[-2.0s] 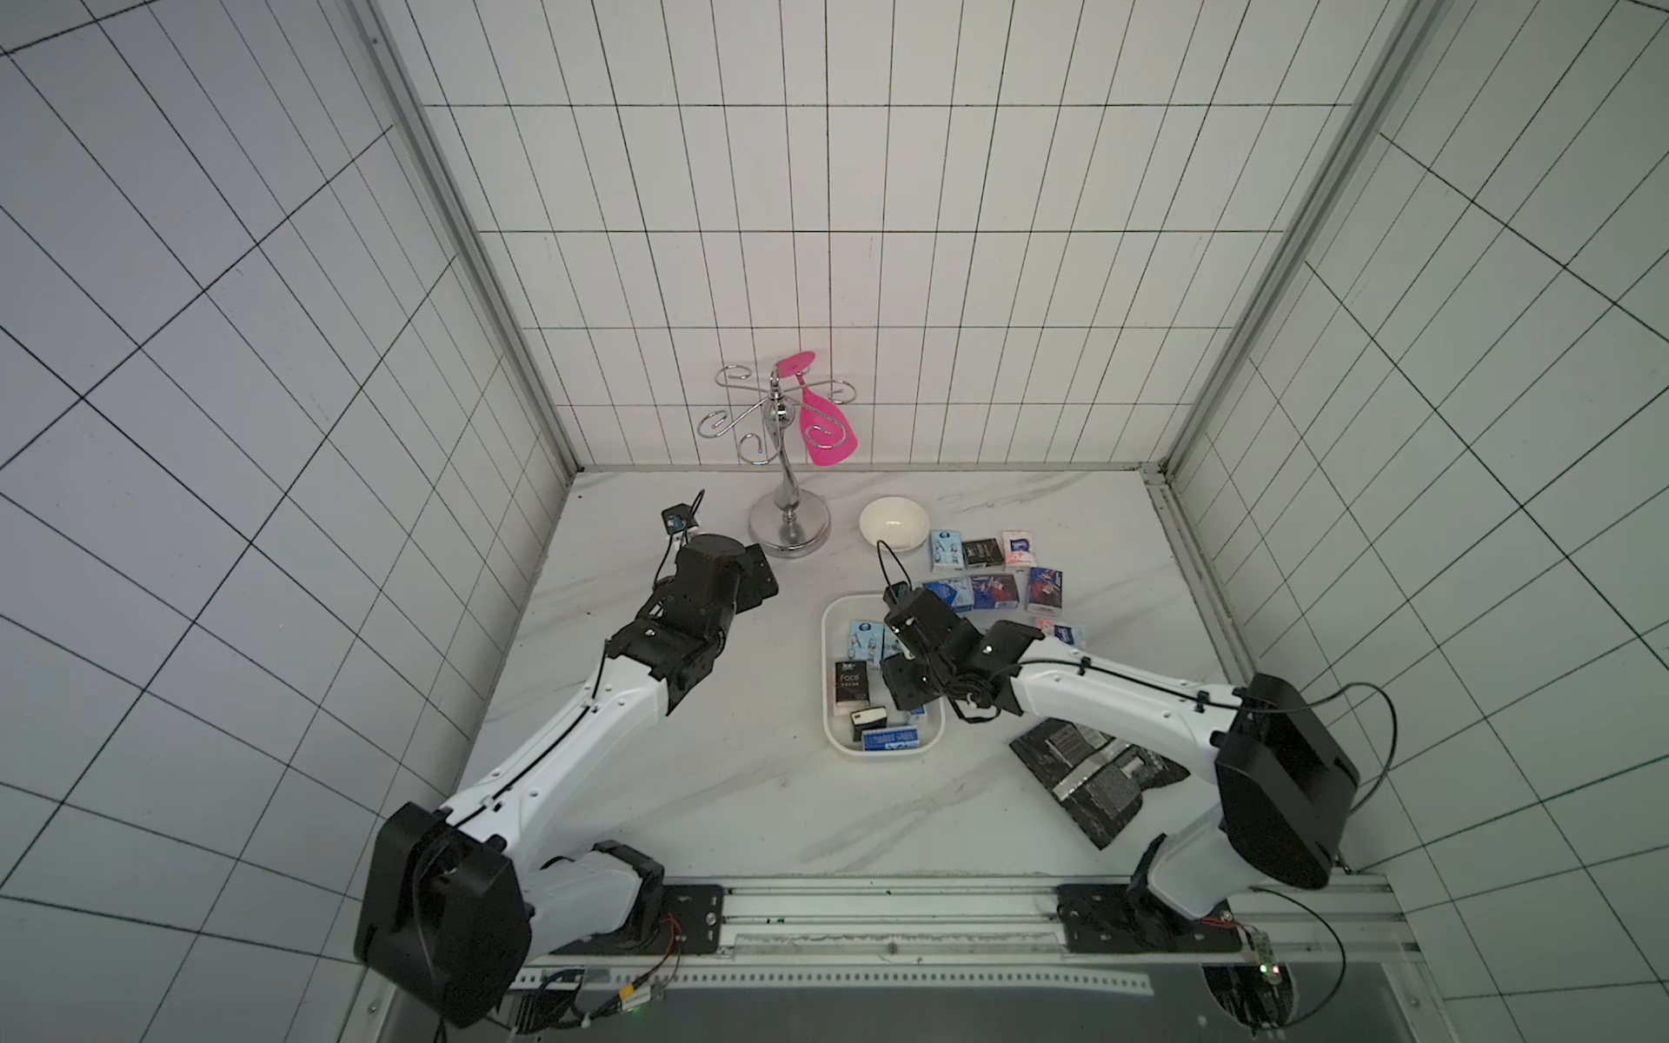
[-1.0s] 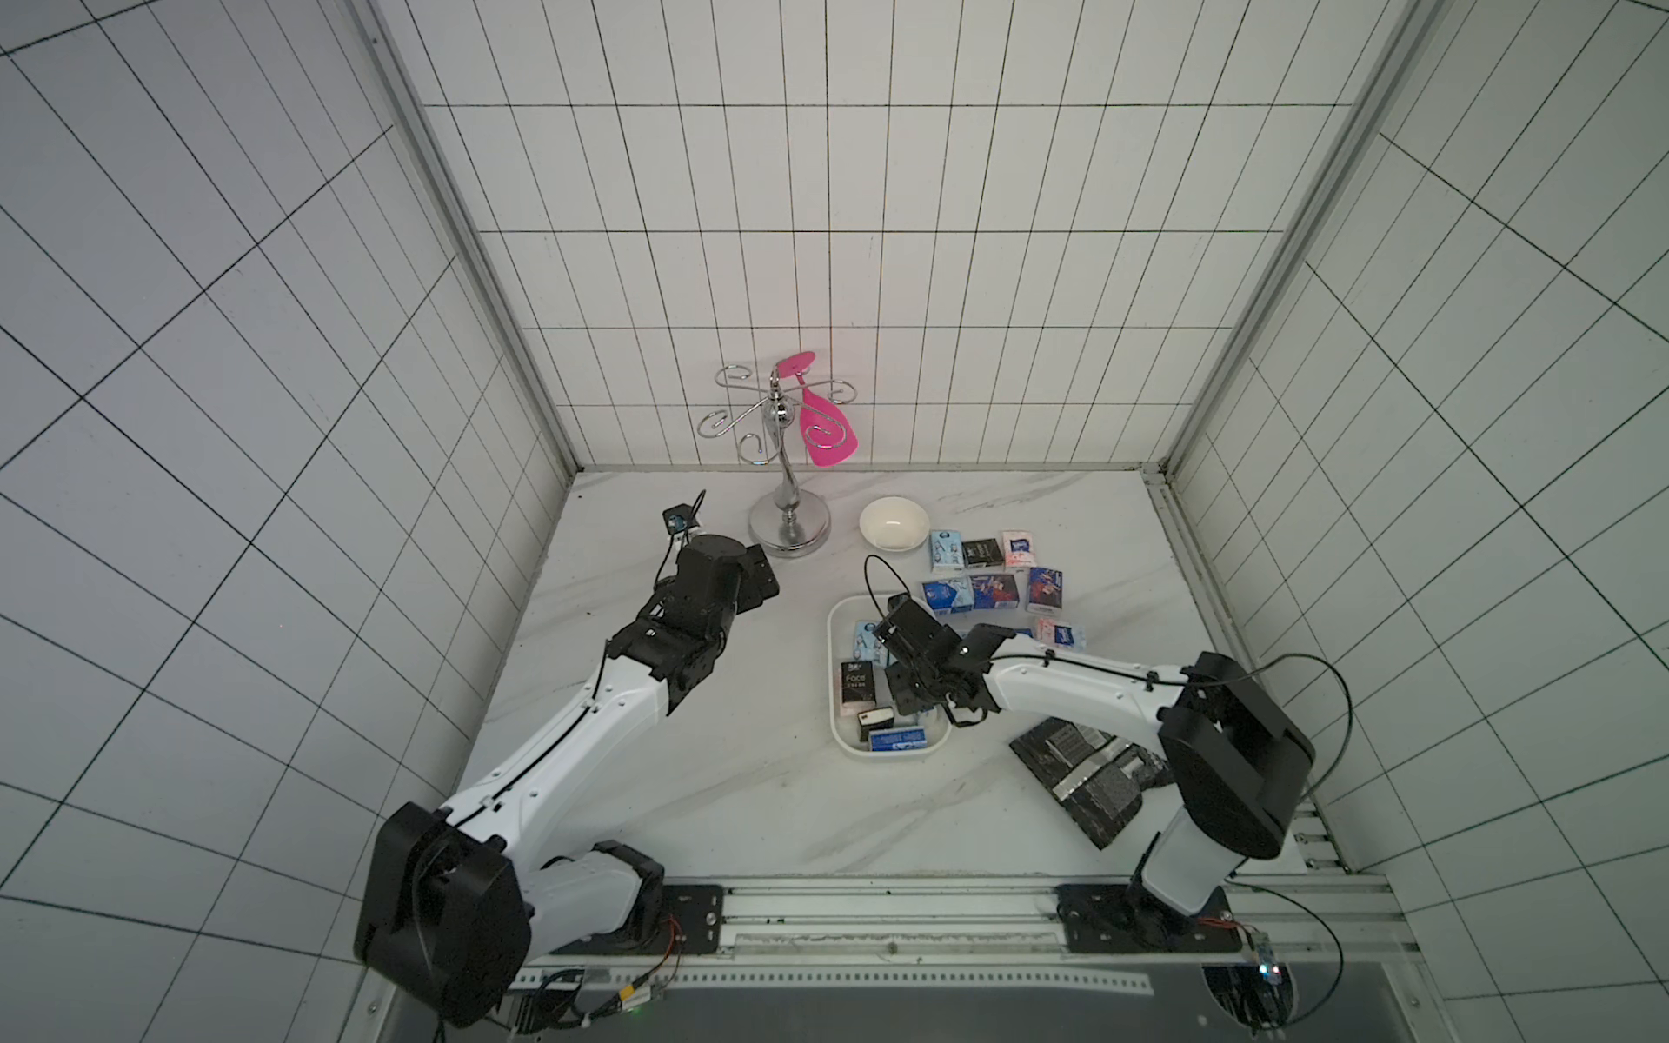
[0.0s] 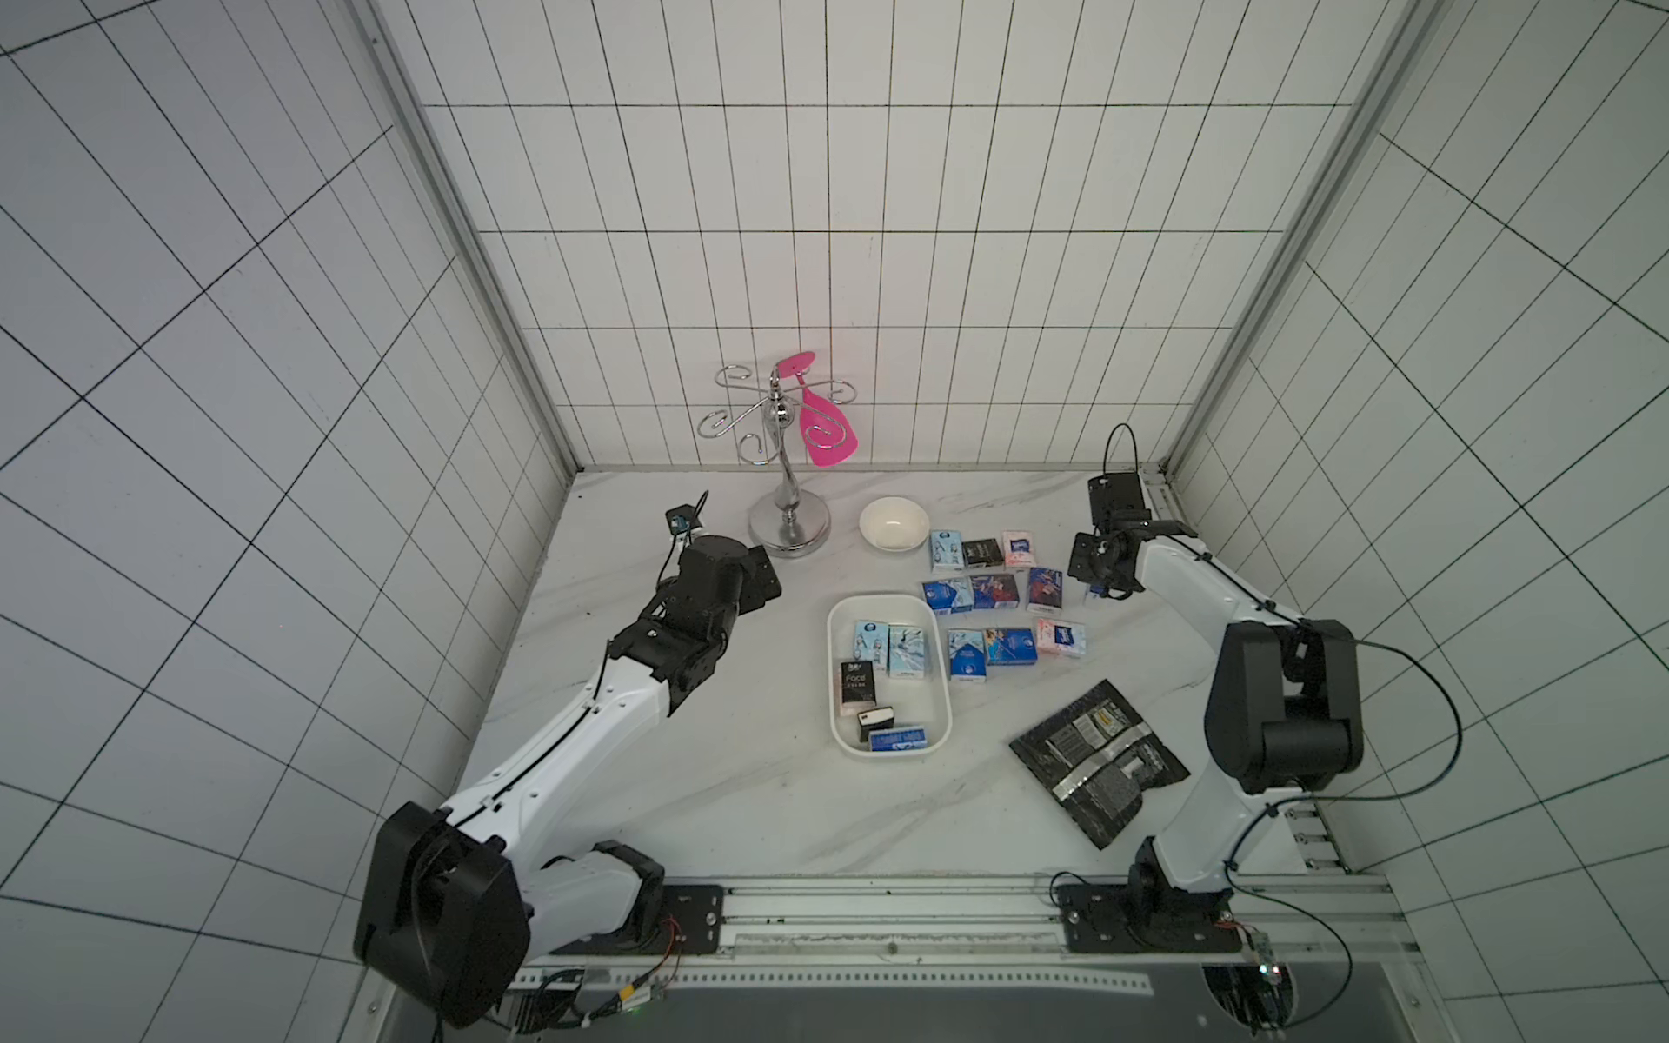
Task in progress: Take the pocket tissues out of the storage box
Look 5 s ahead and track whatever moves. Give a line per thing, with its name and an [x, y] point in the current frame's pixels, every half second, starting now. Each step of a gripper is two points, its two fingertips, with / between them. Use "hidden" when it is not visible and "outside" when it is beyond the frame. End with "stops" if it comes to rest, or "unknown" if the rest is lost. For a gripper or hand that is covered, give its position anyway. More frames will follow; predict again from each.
robot's right gripper: [1091, 567]/[1107, 571] [1092, 575]/[1107, 581] [1076, 573]/[1099, 585] [1091, 563]/[1122, 577] [1094, 572]/[1120, 583] [1089, 585]/[1115, 596] [1076, 589]/[1101, 597] [1089, 573]/[1123, 584] [1088, 599]/[1120, 611] [1075, 593]/[1102, 602] [1072, 590]/[1104, 600]

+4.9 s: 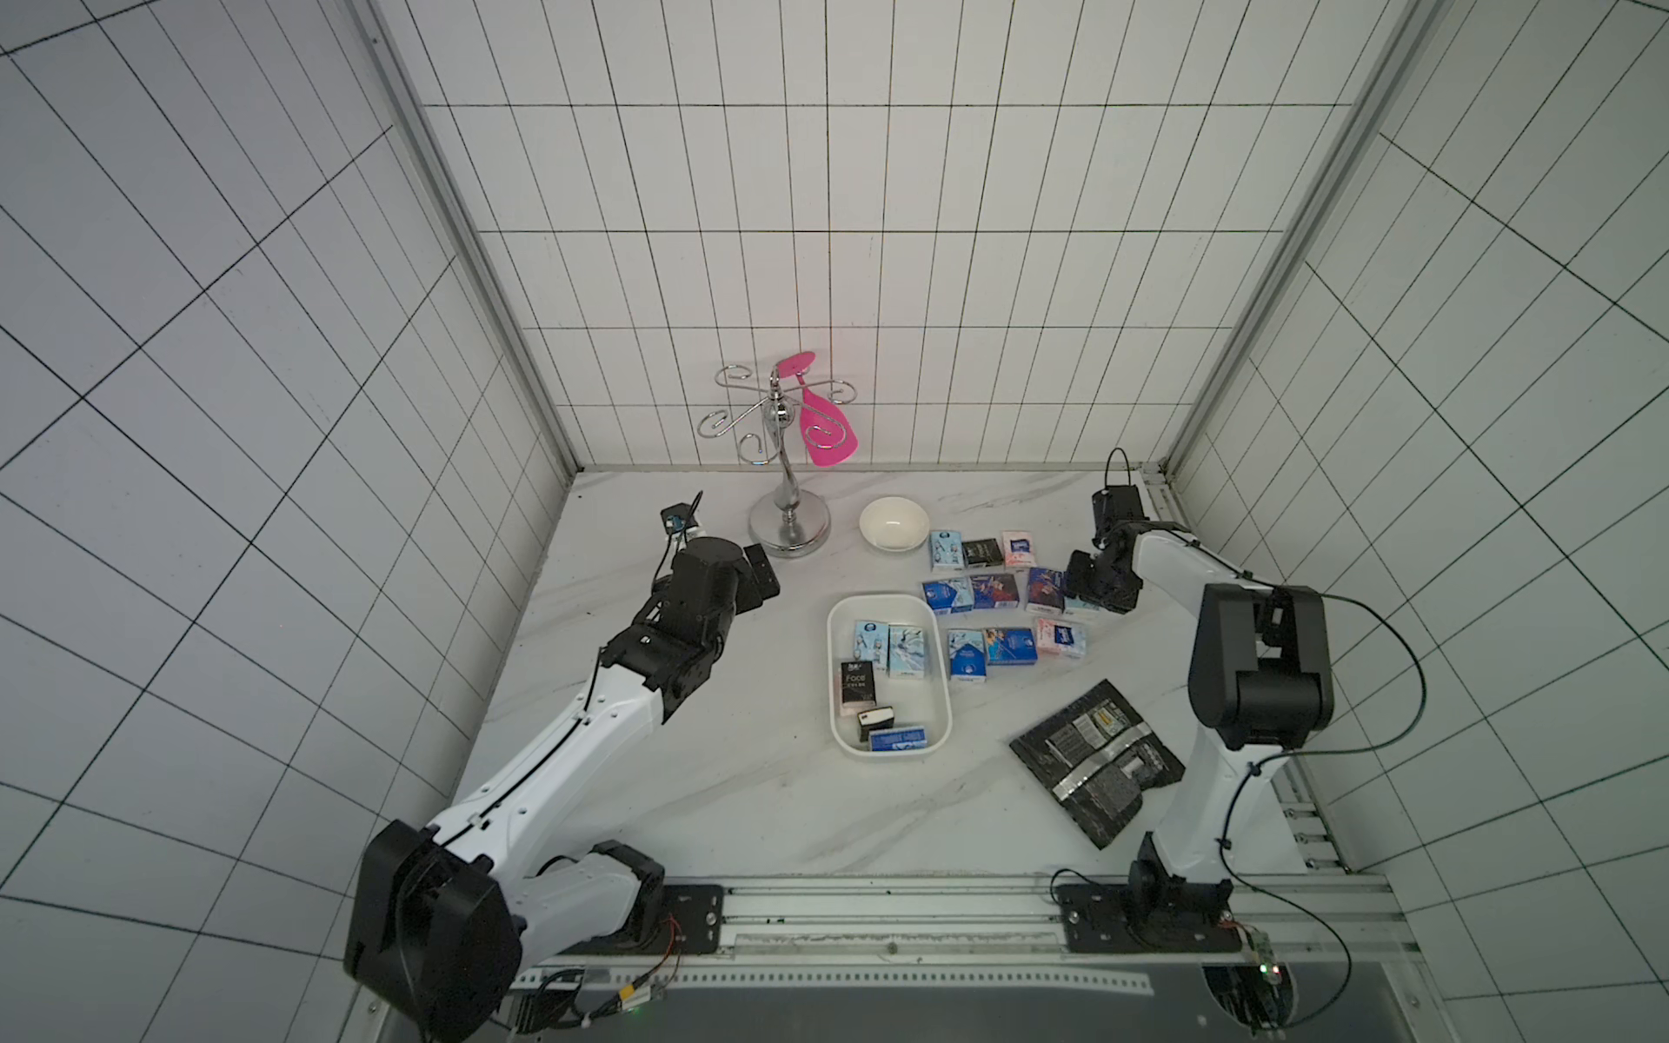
light blue tissue pack: [871, 641] [871, 641] [871, 641] [871, 641] [871, 641] hidden hidden hidden hidden hidden [1056, 550]
robot's right gripper: [1070, 591]/[1101, 601] [978, 564]/[1012, 564] [871, 656]/[904, 644] [855, 632]/[889, 624] [852, 637]/[888, 632] [853, 645]/[890, 641] [863, 620]/[893, 616] [1009, 510]/[1041, 516] [1039, 517]/[1067, 523] [1043, 529]/[1070, 535] [1049, 545]/[1075, 551]

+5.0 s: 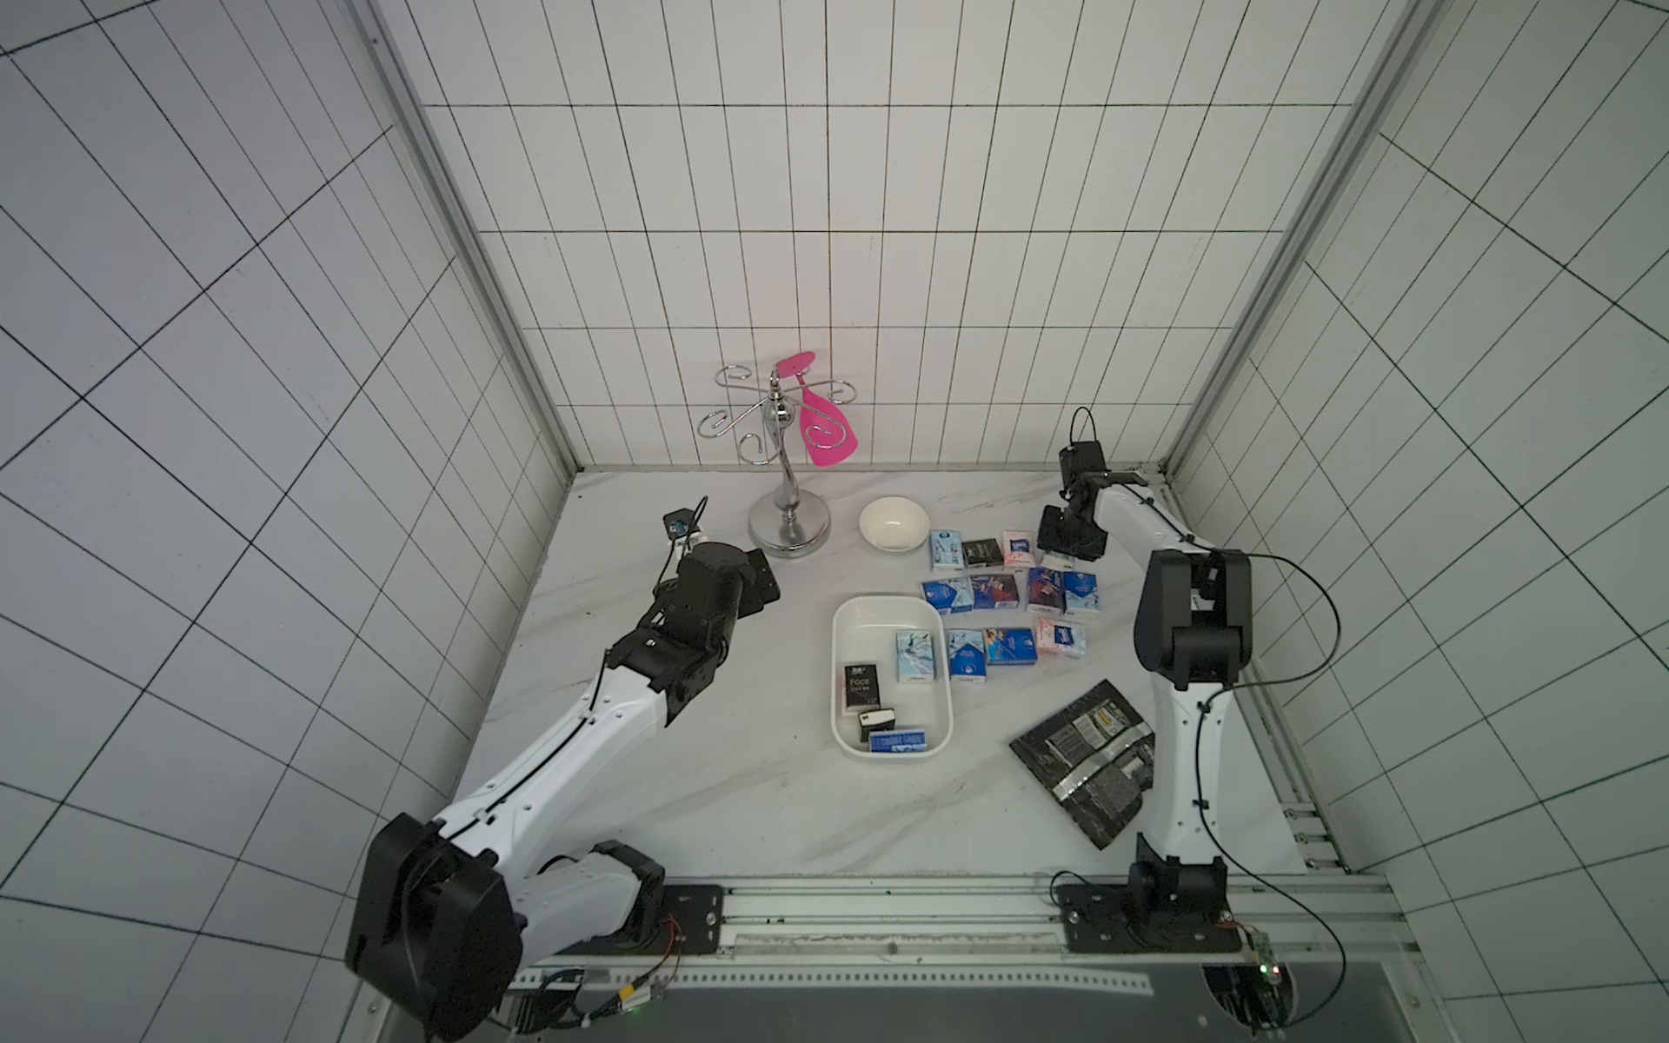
robot's right gripper: [1048, 545]/[1075, 551] [1042, 541]/[1074, 550] [1059, 487]/[1097, 497] [932, 564]/[973, 557] [870, 666]/[908, 653] [887, 653]/[925, 649] [893, 635]/[933, 632] [895, 642]/[934, 643] [882, 640]/[910, 642] [902, 586]/[933, 589] [1090, 595]/[1120, 609]

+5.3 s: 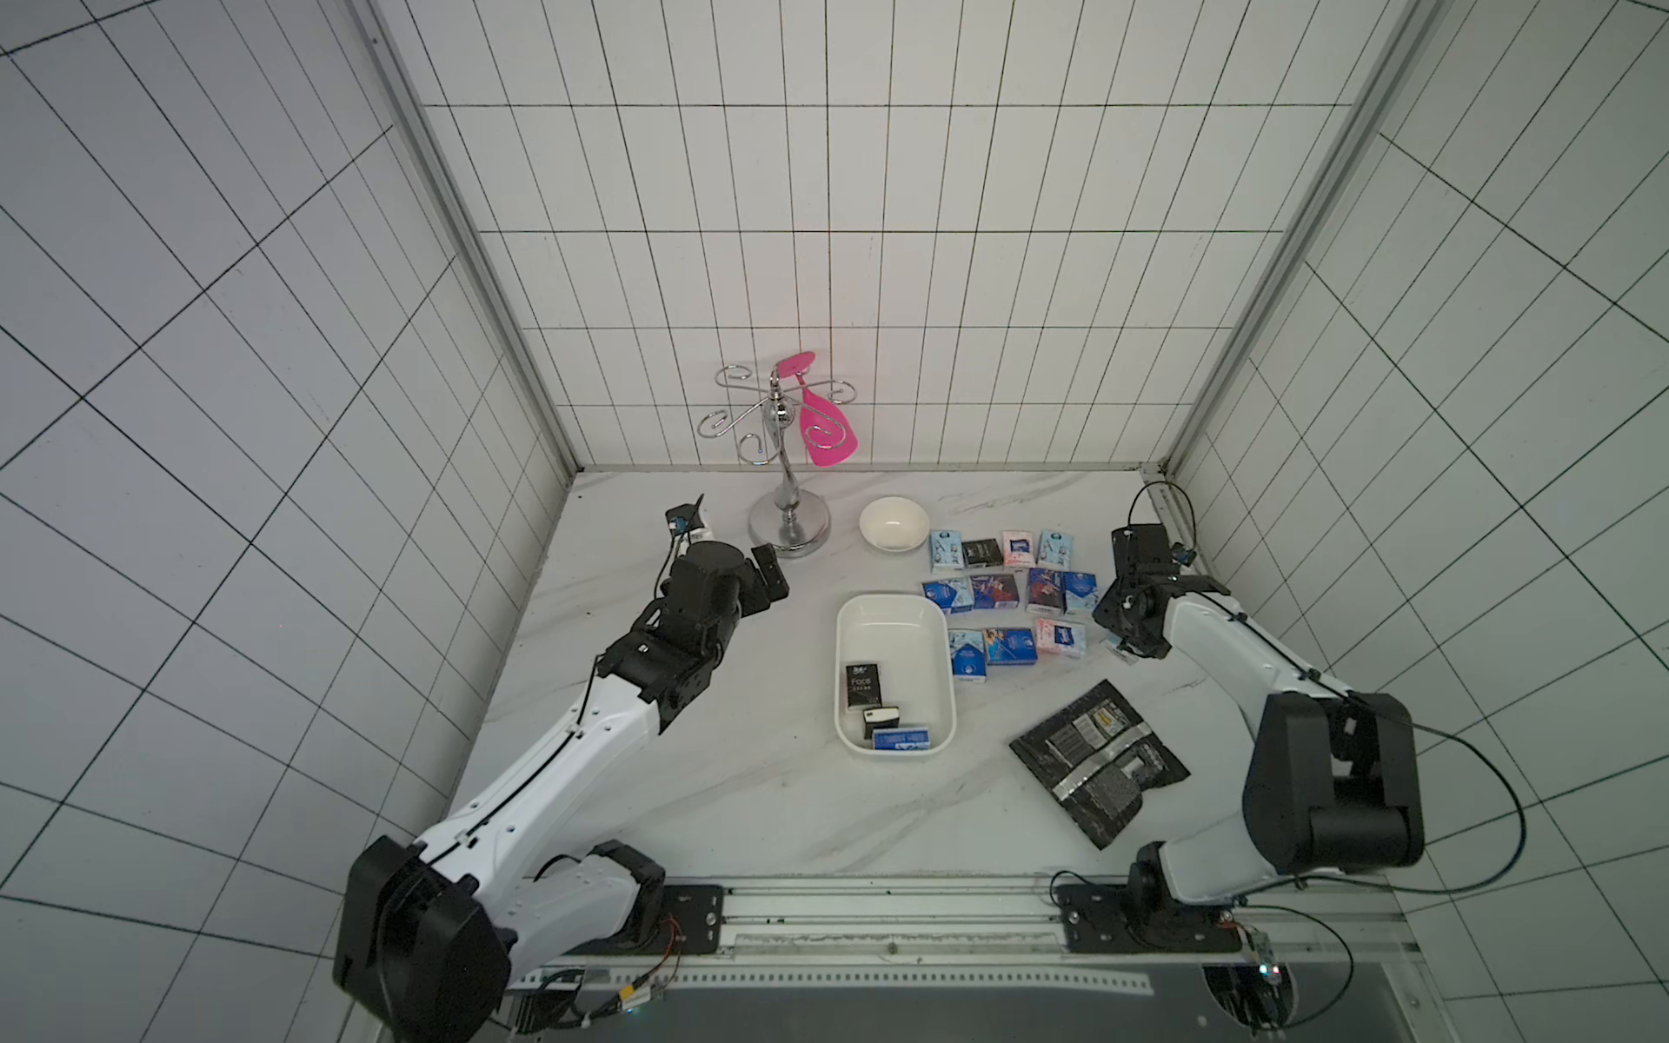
black tissue pack: [863, 683] [863, 683] [863, 683] [863, 683] [863, 683] [863, 683] [863, 683] [863, 683] [863, 677] [955, 621] [1079, 547]
robot's right gripper: [1119, 617]/[1147, 635] [1110, 630]/[1137, 647] [1102, 623]/[1136, 643] [1046, 569]/[1085, 582] [873, 646]/[912, 634] [850, 683]/[889, 670] [848, 690]/[886, 677] [844, 688]/[883, 677] [850, 684]/[880, 676] [925, 596]/[956, 595] [1076, 543]/[1105, 555]

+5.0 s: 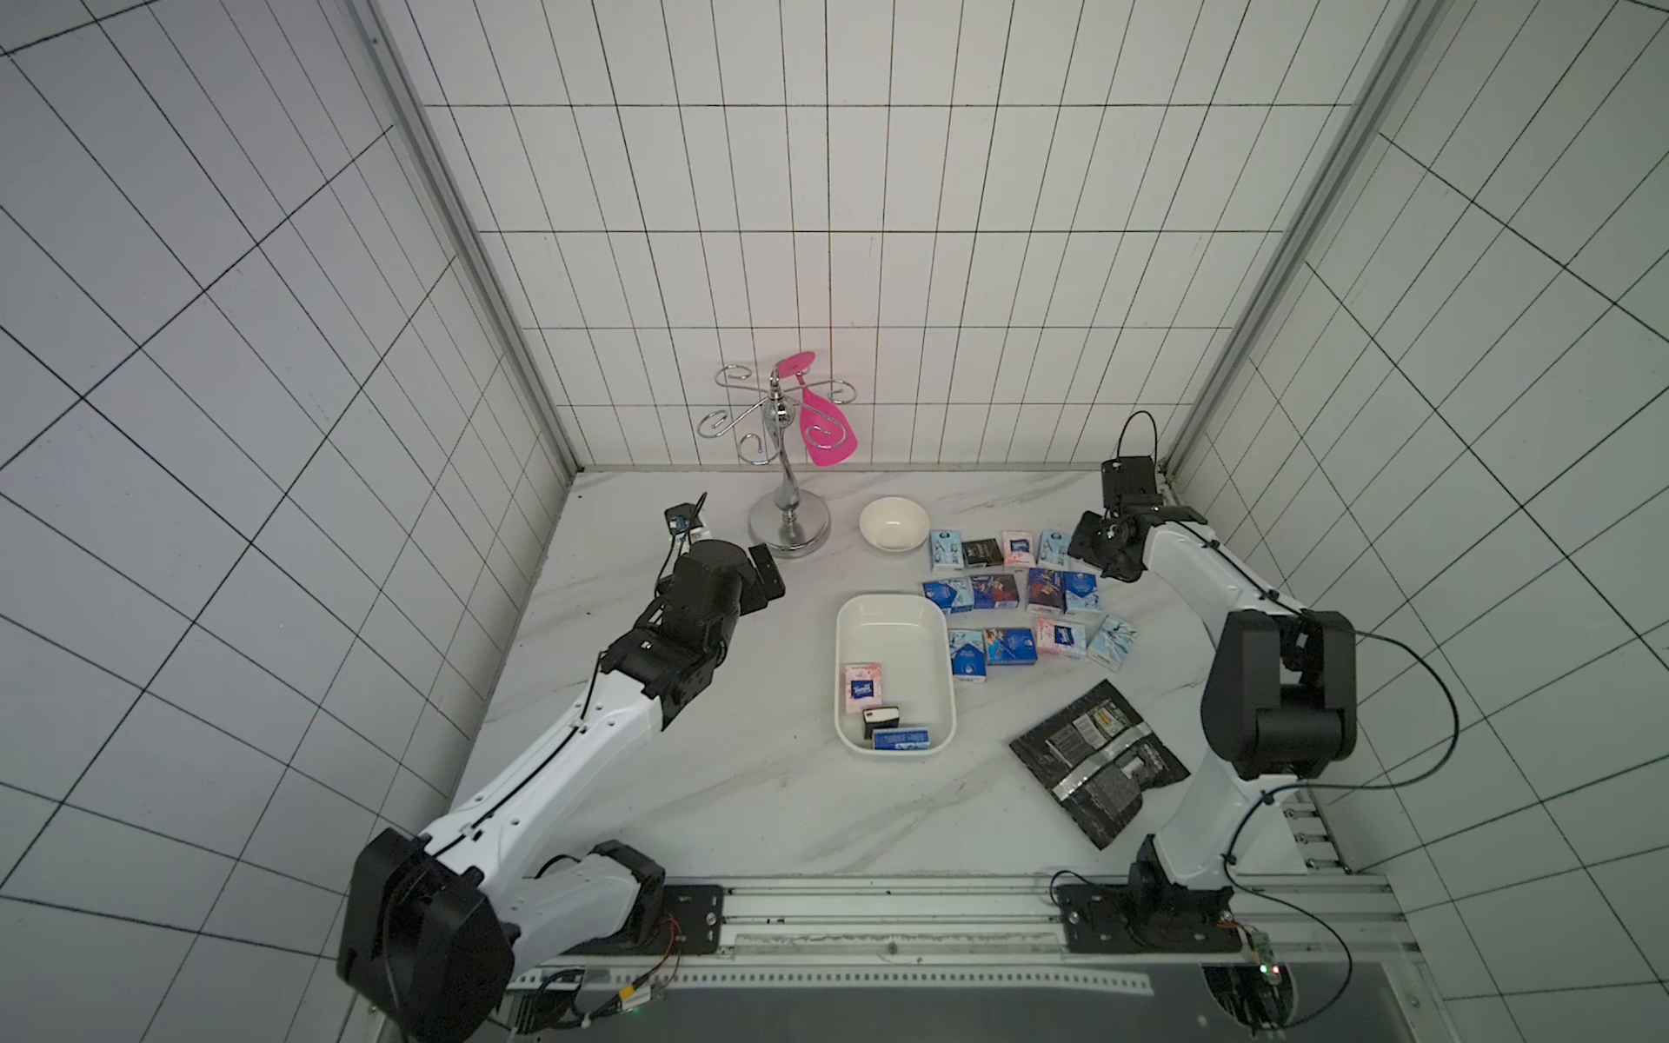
robot's right gripper: [1080, 545]/[1108, 558] [1090, 527]/[1115, 542] [1079, 550]/[1105, 565] [1079, 546]/[1110, 563] [1039, 508]/[1078, 518] [903, 643]/[939, 633] [855, 691]/[891, 678] [844, 692]/[879, 682] [870, 669]/[901, 662] [872, 660]/[910, 650] [885, 660]/[924, 648]

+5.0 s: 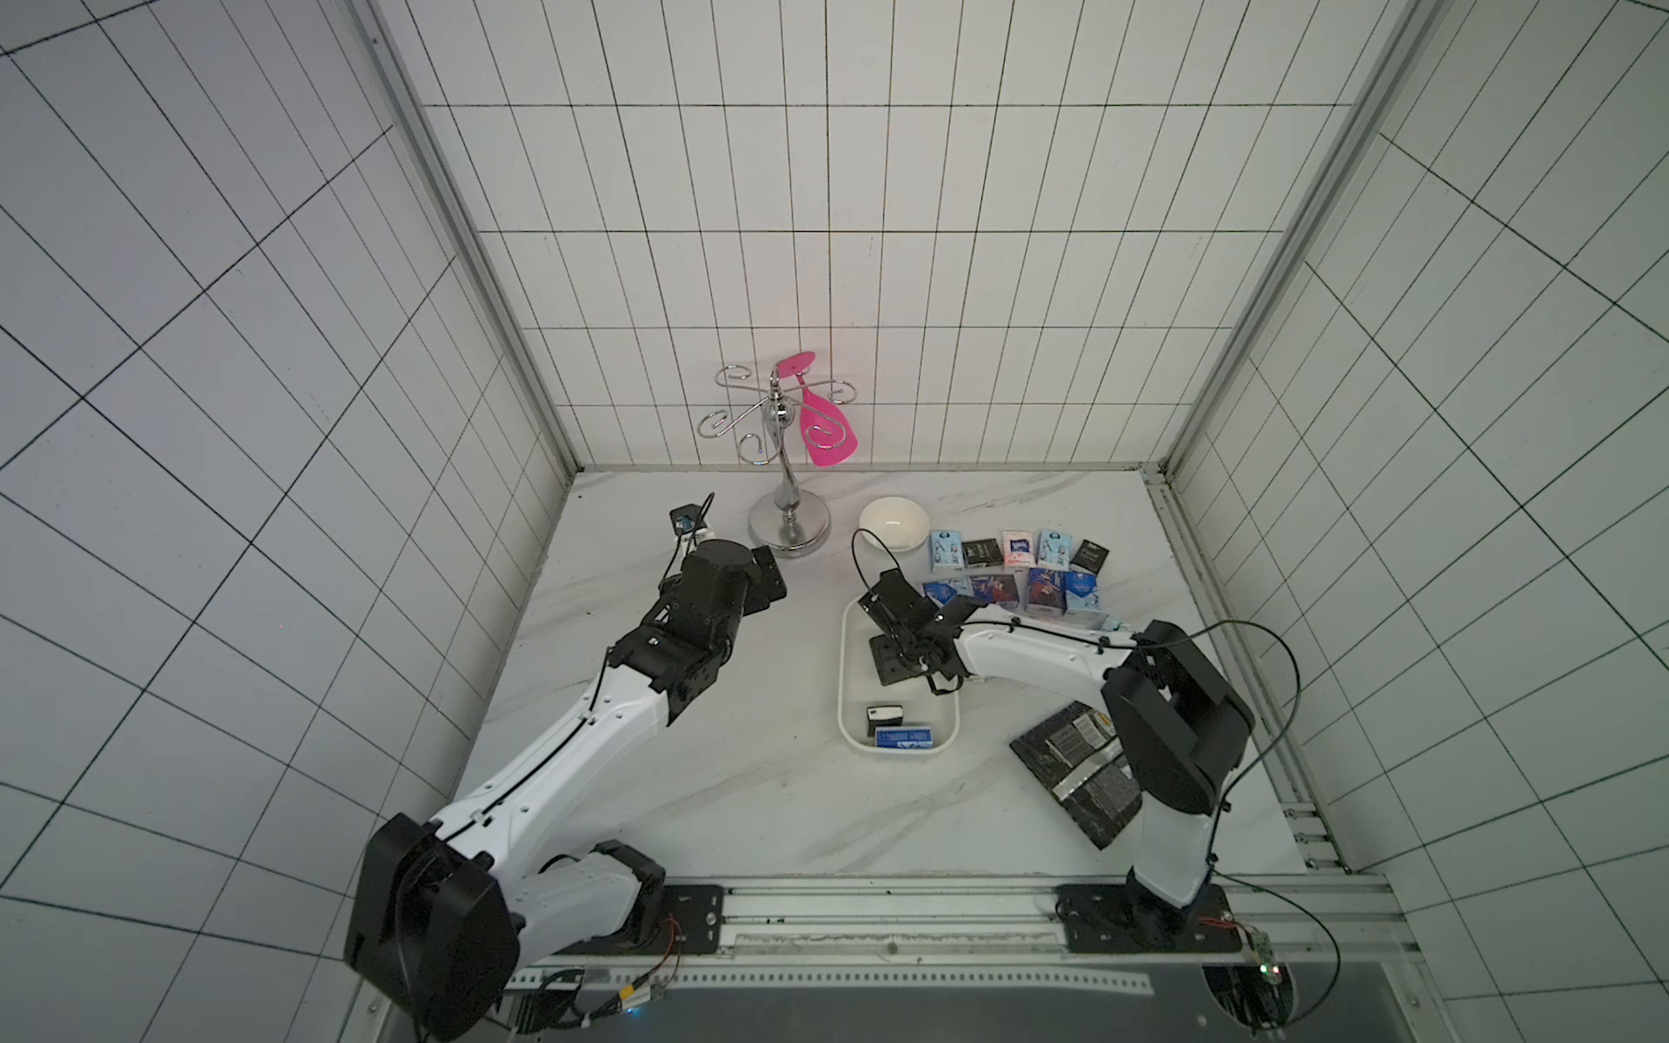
robot's right gripper: [884, 660]/[924, 649] [883, 667]/[919, 656] [908, 612]/[941, 604] [1116, 566]/[1151, 579] [1119, 586]/[1150, 600] [1112, 570]/[1142, 584] [1110, 572]/[1141, 587] [1106, 578]/[1141, 594] [1028, 541]/[1066, 549] [944, 636]/[977, 631] [945, 646]/[967, 643]

